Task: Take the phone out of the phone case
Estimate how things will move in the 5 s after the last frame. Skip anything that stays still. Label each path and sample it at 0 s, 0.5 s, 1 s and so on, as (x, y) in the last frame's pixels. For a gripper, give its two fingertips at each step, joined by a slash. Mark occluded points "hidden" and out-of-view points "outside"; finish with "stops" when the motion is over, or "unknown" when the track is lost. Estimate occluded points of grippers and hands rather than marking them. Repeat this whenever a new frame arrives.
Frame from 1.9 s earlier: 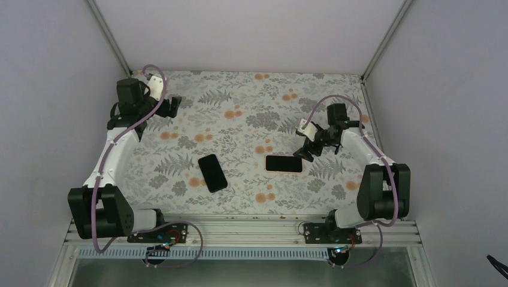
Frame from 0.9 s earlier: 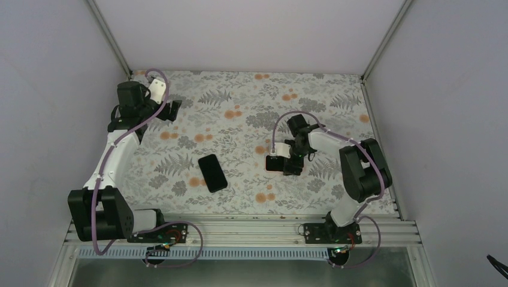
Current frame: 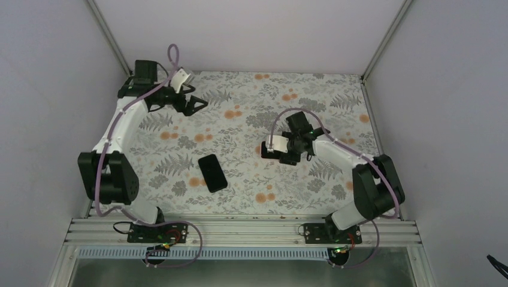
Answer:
black phone with magenta edge: (279, 151) (269, 129) (260, 115) (255, 111) (253, 111) (252, 117) (251, 115) (249, 113) (250, 114) (251, 117) (251, 121)
pink phone case: (279, 151) (269, 129) (260, 115) (255, 111) (253, 111) (252, 117) (251, 115) (249, 113) (250, 114) (251, 116) (251, 121)
robot's left gripper: (195, 90)/(207, 104) (225, 93)/(229, 100) (238, 103)/(242, 106) (245, 107)/(248, 109) (246, 107)/(246, 108) (244, 113)/(245, 114) (239, 107)/(239, 109) (241, 108)/(241, 110) (241, 109)/(242, 111) (245, 113)/(245, 115) (244, 118)/(244, 120)
robot's right gripper: (280, 160)/(282, 143) (269, 138)/(274, 120) (261, 123)/(268, 105) (254, 121)/(261, 103) (252, 121)/(260, 101) (270, 121)/(281, 96) (272, 124)/(284, 104) (270, 122)/(281, 102) (271, 122)/(282, 102) (271, 121)/(281, 102) (274, 130)/(279, 111)

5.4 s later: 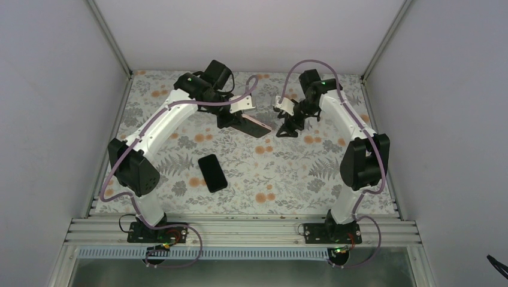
black phone with magenta edge: (251, 125) (252, 124) (253, 125) (255, 131) (257, 139) (258, 140) (259, 139) stops
pink phone case: (251, 125) (252, 124) (253, 125) (255, 131) (257, 139) (258, 140) (259, 139) stops
robot's left gripper: (244, 122)/(244, 124) (248, 122)/(248, 125) (248, 123)/(248, 126) (251, 132)/(251, 135) (250, 137)/(250, 140) (252, 135)/(252, 138) stops
robot's right gripper: (278, 135)/(280, 117) (277, 138)/(278, 120) (274, 136)/(276, 119) (274, 119)/(277, 101) (282, 133)/(285, 115) (281, 149)/(284, 128) (279, 146)/(283, 125) (282, 144)/(285, 123) stops

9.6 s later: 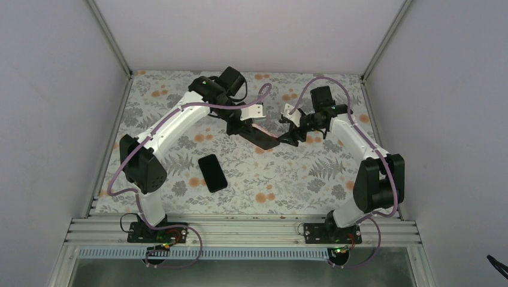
black phone with magenta edge: (259, 136) (260, 143) (260, 144) (259, 139) (261, 108) (277, 63) (286, 46) (286, 47) (284, 47) (284, 45) (285, 41)
pink phone case: (259, 136) (260, 143) (260, 144) (259, 139) (261, 107) (277, 63) (286, 46) (286, 47) (284, 47) (284, 45) (286, 41)
robot's left gripper: (255, 133)/(255, 135) (255, 138)/(255, 140) (255, 138)/(255, 141) (256, 125)/(257, 134) (243, 70)/(252, 103) (248, 64)/(265, 90) (268, 65)/(286, 88) (267, 62)/(286, 84) (266, 57)/(287, 77) (262, 55)/(284, 73) (262, 53)/(280, 64)
robot's right gripper: (276, 140)/(279, 122) (271, 147)/(269, 130) (269, 149)/(267, 138) (268, 144)/(267, 143) (270, 114)/(271, 113) (282, 65)/(283, 64) (291, 57)/(292, 57) (290, 60)/(291, 60) (287, 60)/(288, 60) (286, 59)/(287, 59) (285, 56)/(286, 56)

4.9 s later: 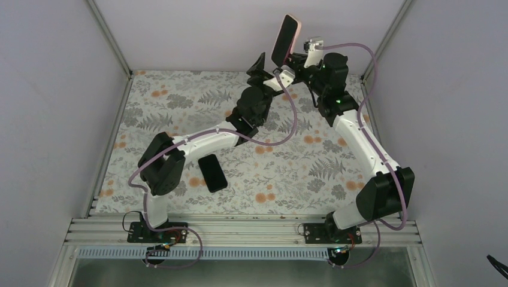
black phone with magenta edge: (286, 40) (280, 45) (282, 50) (275, 59) (271, 67) (269, 74) (235, 89) (189, 114) (182, 140) (185, 147) (187, 147)
pink phone case: (287, 40) (281, 45) (283, 50) (278, 59) (276, 65) (281, 67) (295, 83) (306, 111) (306, 128) (306, 134) (306, 135)
robot's left gripper: (263, 53)/(282, 65) (258, 56)/(276, 64) (265, 64)/(279, 69) (272, 67)/(277, 69) (274, 69)/(276, 70) (274, 75)/(276, 75) (253, 95)/(254, 96) (187, 123)/(187, 124) (183, 146)/(182, 151) (194, 134)/(196, 154) (209, 136)/(212, 159)
robot's right gripper: (286, 56)/(287, 55) (280, 59)/(281, 59) (281, 65)/(283, 64) (281, 67)/(282, 67) (281, 76)/(282, 76) (284, 79)/(286, 79) (305, 90)/(306, 90) (311, 132)/(312, 132) (311, 138)/(315, 138) (306, 140)/(326, 138) (304, 124)/(325, 115)

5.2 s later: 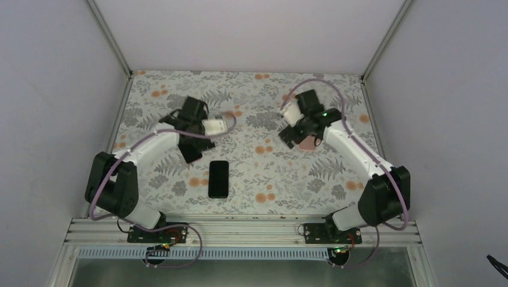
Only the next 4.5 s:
black phone with pale edge: (218, 179) (218, 179) (218, 179) (222, 182) (228, 185) stops
robot's left gripper: (206, 121)/(212, 144) (148, 75)/(170, 89) (99, 80)/(127, 83) (106, 88)/(131, 91) (112, 92)/(136, 96) (114, 94)/(138, 98) (112, 96)/(138, 101) (112, 97)/(138, 103) (114, 100)/(139, 106) (115, 101)/(140, 107)
robot's right gripper: (283, 138)/(301, 123) (245, 189)/(246, 165) (204, 185)/(203, 174) (209, 174)/(210, 167) (249, 176)/(250, 169) (252, 194)/(246, 169) (245, 194)/(230, 174) (242, 194)/(227, 175) (239, 191)/(224, 173) (237, 189)/(222, 170)

